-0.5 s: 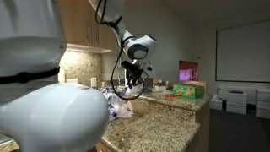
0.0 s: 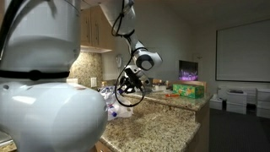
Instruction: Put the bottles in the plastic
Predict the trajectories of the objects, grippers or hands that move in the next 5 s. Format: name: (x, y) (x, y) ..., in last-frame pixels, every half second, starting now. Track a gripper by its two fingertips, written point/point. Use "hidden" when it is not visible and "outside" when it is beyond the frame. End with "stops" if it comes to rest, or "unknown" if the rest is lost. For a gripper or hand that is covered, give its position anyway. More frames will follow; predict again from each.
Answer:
clear water bottle with blue cap: (115, 97) (112, 99) (108, 101) (106, 103) stops
gripper: (120, 94)/(118, 91) (114, 94)/(113, 91) (109, 98)/(107, 94) (112, 98)/(110, 95) (113, 99)/(109, 93) (118, 98)/(111, 90) (124, 99)/(116, 92) (135, 89)/(126, 84) (144, 79)/(134, 75) (150, 81)/(140, 79) (149, 83)/(139, 81)

